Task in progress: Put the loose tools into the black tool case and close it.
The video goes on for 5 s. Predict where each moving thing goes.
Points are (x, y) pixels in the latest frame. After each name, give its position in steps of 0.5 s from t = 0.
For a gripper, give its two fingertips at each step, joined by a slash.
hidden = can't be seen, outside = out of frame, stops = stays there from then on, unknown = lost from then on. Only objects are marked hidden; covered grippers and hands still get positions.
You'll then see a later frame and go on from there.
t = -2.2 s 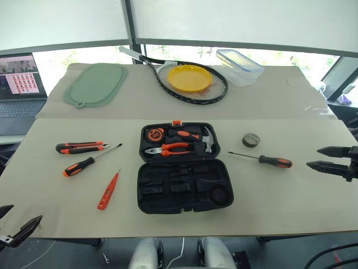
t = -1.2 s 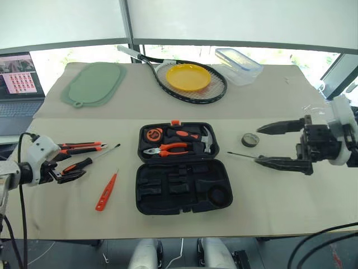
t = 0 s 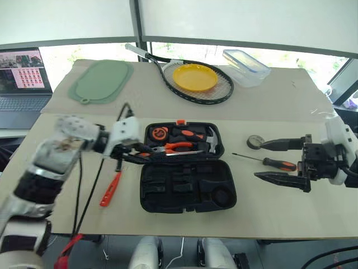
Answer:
black and orange flathead screwdriver: (166, 155) (177, 163) (179, 162) (182, 167) (182, 168) (181, 165) (180, 165) (178, 165) (177, 165) (176, 166) (174, 166)
left gripper: (153, 151)/(151, 162) (164, 160)/(163, 168) (166, 159)/(165, 167) (169, 165)/(167, 173) (169, 165)/(167, 174) (168, 163)/(166, 171) (172, 162)/(171, 169) (177, 162)/(176, 167) (179, 159)/(178, 168) (176, 151)/(176, 171) (174, 144)/(175, 174)
right gripper: (260, 146)/(253, 174) (259, 148)/(251, 175) (260, 145)/(250, 171) (259, 146)/(249, 172) (257, 148)/(248, 174) (256, 150)/(248, 176) (257, 150)/(248, 176) (257, 150)/(249, 176) (262, 151)/(253, 175) (272, 152)/(263, 173) (283, 153)/(272, 171)

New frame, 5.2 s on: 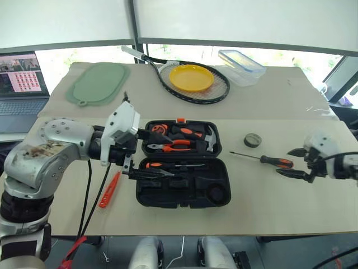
black and orange Phillips screwdriver: (265, 160) (266, 163) (223, 165) (201, 169) (194, 173) stops
left gripper: (173, 141)/(175, 175) (166, 143)/(168, 174) (145, 162)/(146, 193) (143, 162)/(145, 193) (148, 158)/(150, 189) (150, 157)/(151, 188) (149, 156)/(151, 186) (147, 155)/(150, 184) (56, 188)/(76, 205) (97, 179)/(117, 188) (106, 179)/(123, 186)
right gripper: (287, 154)/(276, 170) (280, 163)/(274, 173) (233, 164)/(232, 175) (213, 163)/(214, 175) (204, 163)/(205, 176) (192, 155)/(191, 168) (185, 166)/(186, 171) (180, 168)/(182, 171) (227, 154)/(233, 186) (224, 159)/(231, 192) (221, 159)/(224, 192)

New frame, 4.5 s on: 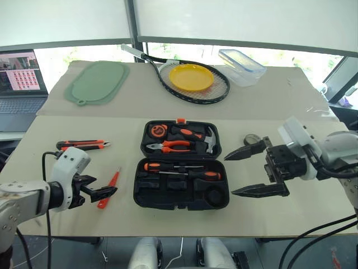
orange voltage tester pen: (110, 189) (111, 187) (105, 185) (157, 160) (165, 177) (167, 178) (166, 179) (166, 179) (165, 179) (164, 179) (168, 178)
orange and black utility knife: (83, 145) (87, 144) (87, 144) hidden (88, 142) (88, 142) hidden (88, 142) (87, 143) (86, 144) (92, 141)
left gripper: (97, 179)/(117, 188) (106, 179)/(123, 186) (105, 179)/(112, 182) (156, 154)/(156, 164) (166, 171)/(164, 179) (170, 173)/(168, 181) (166, 162)/(164, 178) (168, 166)/(169, 172) (164, 173)/(163, 177) (130, 158)/(132, 165) (65, 146)/(80, 166)
right gripper: (224, 159)/(231, 192) (221, 159)/(224, 192) (223, 159)/(224, 193) (230, 165)/(230, 197) (231, 167)/(229, 199) (231, 166)/(229, 198) (230, 164)/(227, 195) (229, 160)/(226, 191) (229, 156)/(225, 186) (224, 154)/(221, 184) (220, 153)/(219, 184)

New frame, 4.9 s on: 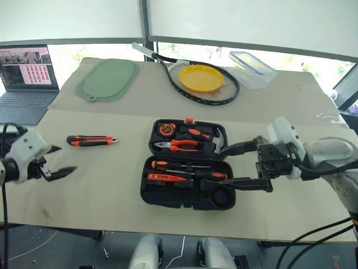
orange and black utility knife: (92, 141) (91, 141) (96, 144) (125, 154) (154, 164) (176, 180) (178, 185) (176, 190) (176, 192) stops
left gripper: (62, 148)/(77, 168) (80, 141)/(89, 158) (98, 139)/(102, 153) (127, 147)/(128, 161) (157, 156)/(154, 169) (177, 174)/(178, 185) (178, 180)/(181, 190) (175, 181)/(177, 193) (171, 177)/(173, 189) (169, 185)/(169, 193) (170, 195)/(168, 199)
right gripper: (220, 152)/(219, 183) (223, 157)/(220, 188) (225, 162)/(222, 193) (227, 170)/(225, 201) (229, 178)/(229, 210) (230, 182)/(229, 215) (230, 182)/(229, 214) (230, 179)/(228, 210) (232, 176)/(229, 207) stops

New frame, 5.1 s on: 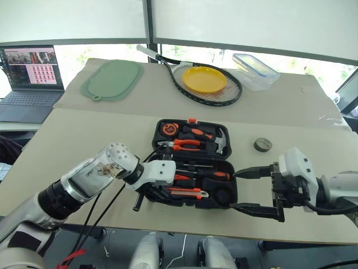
black tool case: (191, 164) (191, 164) (187, 164) (187, 164) (187, 164) (187, 164) (188, 165) (188, 165) (190, 166) (193, 181) (192, 184)
black and orange flathead screwdriver: (181, 165) (181, 165) (178, 165) (177, 165) (177, 165) (177, 165) (178, 166) (178, 166) (180, 167) (182, 181) (182, 184)
black and orange Phillips screwdriver: (201, 174) (201, 174) (198, 173) (197, 173) (197, 173) (197, 173) (198, 175) (199, 175) (200, 176) (203, 191) (203, 195)
orange voltage tester pen: (171, 177) (171, 177) (167, 177) (167, 177) (167, 177) (167, 177) (168, 178) (168, 178) (170, 180) (171, 195) (170, 199)
orange and black utility knife: (178, 193) (178, 193) (176, 193) (175, 193) (175, 193) (175, 193) (176, 195) (176, 195) (178, 197) (179, 214) (179, 218)
roll of black tape: (262, 145) (262, 145) (259, 142) (257, 143) (238, 160) (225, 187) (222, 196) (222, 197) (224, 198) (228, 218) (228, 222)
left gripper: (170, 196)/(168, 200) (170, 155)/(171, 163) (170, 146)/(173, 172) (170, 141)/(174, 171) (171, 145)/(174, 175) (172, 149)/(174, 180) (170, 150)/(171, 180) (134, 151)/(138, 162) (143, 160)/(143, 165) (148, 175)/(147, 180) (145, 178)/(144, 183)
right gripper: (233, 175)/(229, 205) (268, 164)/(257, 186) (261, 143)/(247, 158) (253, 140)/(245, 147) (234, 160)/(230, 166) (224, 190)/(218, 197) (217, 188)/(220, 217) (245, 162)/(242, 174) (236, 163)/(236, 167) (236, 179)/(237, 183) (241, 173)/(239, 177)

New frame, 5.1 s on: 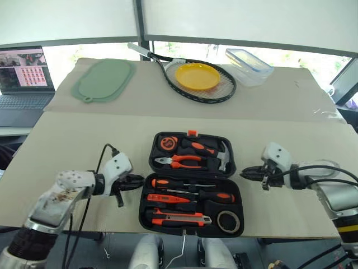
black tool case: (192, 184) (192, 184) (192, 184) (194, 174) (194, 165) (191, 164) (186, 170) (183, 171) (185, 169) (189, 169) (189, 169)
black and orange flathead screwdriver: (182, 184) (182, 184) (182, 184) (182, 178) (181, 166) (178, 160) hidden hidden hidden hidden hidden
black and orange Phillips screwdriver: (203, 194) (203, 194) (203, 194) (204, 186) (203, 173) (198, 168) hidden hidden hidden hidden hidden
orange voltage tester pen: (170, 198) (170, 198) (170, 198) (173, 192) (173, 179) (169, 172) hidden hidden hidden hidden hidden
orange and black utility knife: (178, 218) (178, 218) (178, 218) (182, 208) (181, 195) (175, 187) hidden hidden hidden hidden hidden
roll of black tape: (228, 221) (228, 221) (228, 221) (232, 207) (228, 193) (222, 188) hidden hidden hidden hidden hidden
left gripper: (144, 178)/(144, 183) (138, 149)/(150, 155) (154, 157)/(158, 161) (151, 151)/(153, 155) (148, 144)/(151, 148) (142, 143)/(148, 147) (113, 160)/(120, 170) (125, 152)/(128, 159) (150, 140)/(150, 143) (156, 144)/(156, 146) (170, 154)/(171, 157)
right gripper: (242, 170)/(239, 175) (247, 153)/(238, 165) (233, 160)/(227, 165) (232, 152)/(229, 155) (236, 146)/(232, 149) (238, 150)/(233, 154) (241, 190)/(239, 197) (226, 202)/(225, 205) (220, 183)/(219, 186) (226, 178)/(226, 181) (210, 189)/(210, 192)

